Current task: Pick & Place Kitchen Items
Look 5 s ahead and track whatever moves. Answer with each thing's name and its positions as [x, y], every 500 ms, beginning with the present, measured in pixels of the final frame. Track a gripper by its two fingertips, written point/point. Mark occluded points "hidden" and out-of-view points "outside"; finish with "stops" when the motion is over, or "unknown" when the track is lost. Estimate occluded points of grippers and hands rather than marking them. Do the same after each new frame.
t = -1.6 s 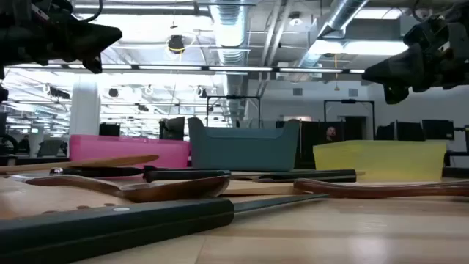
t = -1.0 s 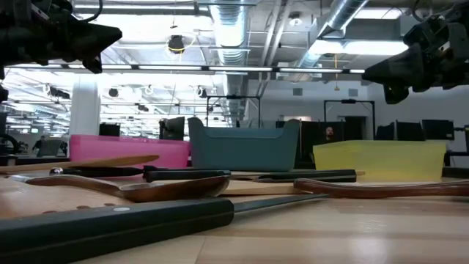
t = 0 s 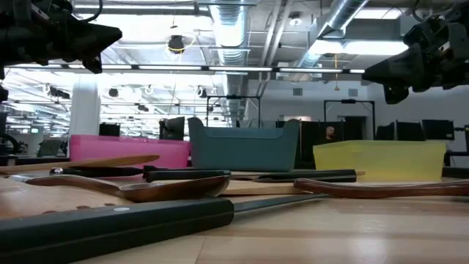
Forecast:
robot's left gripper: [127, 27]/[127, 26] [127, 27]/[127, 26] [127, 27]/[127, 26] [127, 27]/[127, 26] [127, 27]/[127, 26] [127, 26]/[127, 26] [127, 22]/[127, 22] [127, 20]/[126, 19] [132, 32]/[132, 32] [139, 44]/[139, 44] [134, 39]/[134, 39]
robot's right gripper: [363, 74]/[361, 77] [362, 75]/[360, 78] [363, 74]/[360, 78] [363, 74]/[360, 78] [363, 73]/[361, 78] [362, 58]/[360, 64] outside [299, 24]/[305, 26] [284, 70]/[283, 72] [277, 126]/[270, 126] [287, 154]/[277, 150]

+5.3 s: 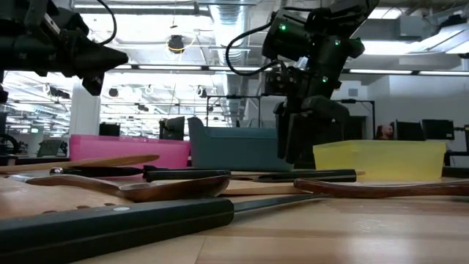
light wooden spoon: [274, 175] [274, 175] [274, 175] [282, 172] [288, 160] [279, 97] [293, 19] [331, 5] [328, 18] [337, 74] [378, 110]
robot's right gripper: [288, 156]/[279, 152] [301, 171]/[290, 165] [306, 177]/[295, 172] [305, 177]/[301, 176] [307, 169]/[304, 169] [290, 101]/[288, 104] [285, 7]/[283, 14] outside outside [333, 77]/[338, 79] [368, 114]/[375, 114]

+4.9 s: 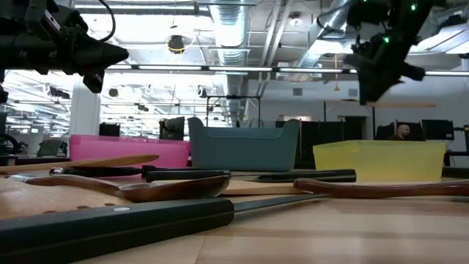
light wooden spoon: [375, 104] [389, 131] [392, 136] [399, 146] stops
robot's right gripper: [362, 105]/[368, 105] [380, 135]/[386, 134] [383, 138]/[389, 137] [380, 138]/[393, 137] [343, 98]/[355, 105] [299, 11]/[299, 32] [267, 88]/[270, 102] [178, 122]/[190, 127] [187, 160]/[199, 157] [187, 183]/[201, 178] [190, 176]/[195, 175]

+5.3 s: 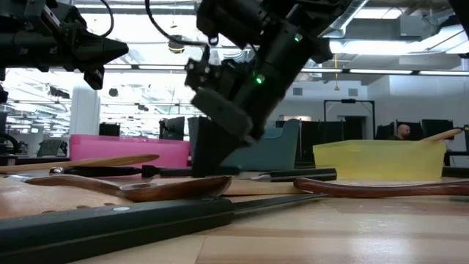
black-handled knife: [231, 172] [231, 36] hidden hidden hidden [224, 51] [231, 77] [238, 102] [245, 128] [248, 142] [248, 147]
robot's right gripper: [196, 161]/[201, 160] [194, 19]/[198, 27] outside outside outside [212, 43]/[215, 43] [215, 97]/[218, 97] [221, 126]/[224, 125] [222, 124]/[225, 123] [221, 137]/[225, 136] [223, 140]/[227, 139]

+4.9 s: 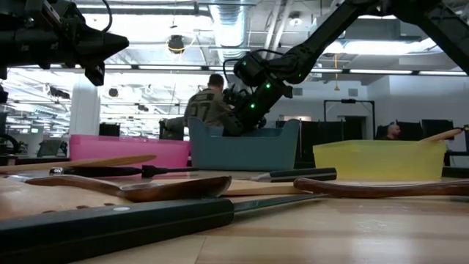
black-handled knife: [287, 176] [287, 176] [287, 176] [287, 176] [286, 176] [288, 176] [281, 143] [259, 10] hidden hidden hidden
robot's right gripper: [223, 140]/[226, 139] [220, 139]/[227, 137] [226, 47]/[231, 51] [249, 21]/[241, 33] [282, 172]/[269, 168] [279, 180]/[270, 174] [271, 162]/[267, 160] outside outside outside outside

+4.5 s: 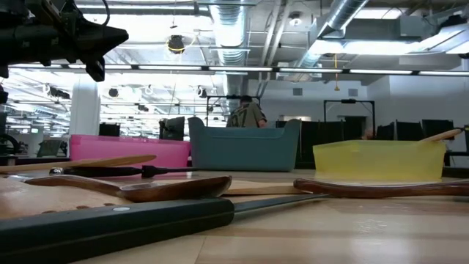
black-handled knife: hidden hidden [261, 2] [237, 33] [247, 56] [251, 104] [245, 134] [242, 137] hidden hidden hidden
robot's right gripper: outside outside outside [220, 32]/[225, 32] [237, 51]/[241, 48] [247, 102]/[251, 101] [250, 140]/[253, 137] [243, 141]/[246, 139] [242, 140]/[247, 137] [249, 44]/[253, 50] [325, 12]/[312, 33]

